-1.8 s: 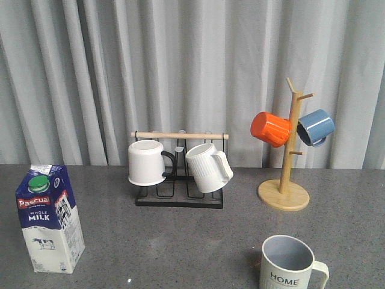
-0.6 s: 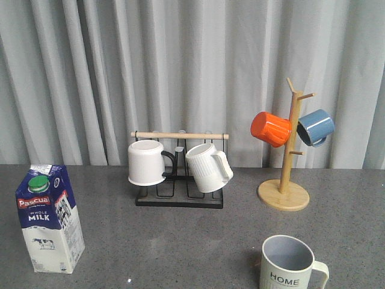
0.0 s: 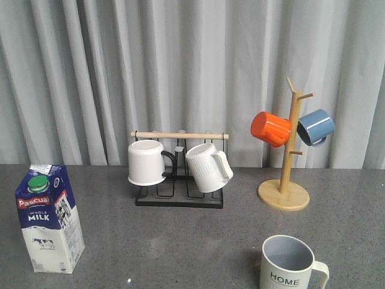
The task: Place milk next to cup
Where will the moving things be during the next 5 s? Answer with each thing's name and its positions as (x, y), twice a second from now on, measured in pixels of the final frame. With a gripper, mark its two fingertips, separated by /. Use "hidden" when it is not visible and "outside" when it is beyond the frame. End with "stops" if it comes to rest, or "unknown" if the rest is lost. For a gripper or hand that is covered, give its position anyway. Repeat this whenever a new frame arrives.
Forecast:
white HOME mug: (293, 266) (293, 266) (293, 266) (293, 266) (292, 265) (292, 263) (280, 254) (224, 252) (223, 260) stops
robot's right gripper: outside outside (338, 267)/(363, 266) (320, 286)/(343, 287) (317, 285)/(339, 285) (312, 282)/(324, 282) (303, 251)/(305, 251) (243, 255)/(244, 254) (242, 268)/(254, 262) (262, 260)/(279, 252) outside

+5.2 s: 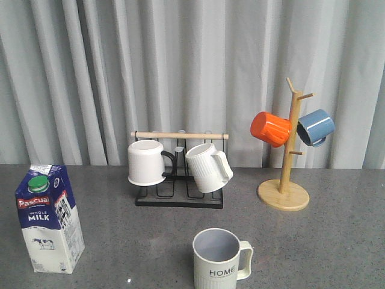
blue and white milk carton: (51, 219) (51, 219) (51, 219) (51, 219) (51, 219) (54, 218) (82, 201) (137, 189) (155, 230) (159, 233) (160, 235)
robot's left gripper: outside outside (17, 152)/(48, 151) (26, 172)/(55, 171) (24, 172)/(53, 173) (34, 199)/(57, 199) (61, 173)/(79, 170) (116, 170)/(133, 170) (144, 209)/(161, 212) (143, 208)/(163, 211) (139, 200)/(164, 203)

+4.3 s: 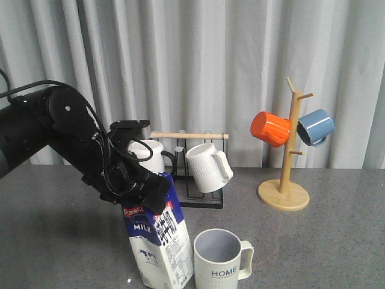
robot's left gripper: (144, 208)/(162, 211) (141, 206)/(165, 210) (125, 161)/(146, 163) (68, 177)/(68, 177) outside outside outside outside outside outside outside

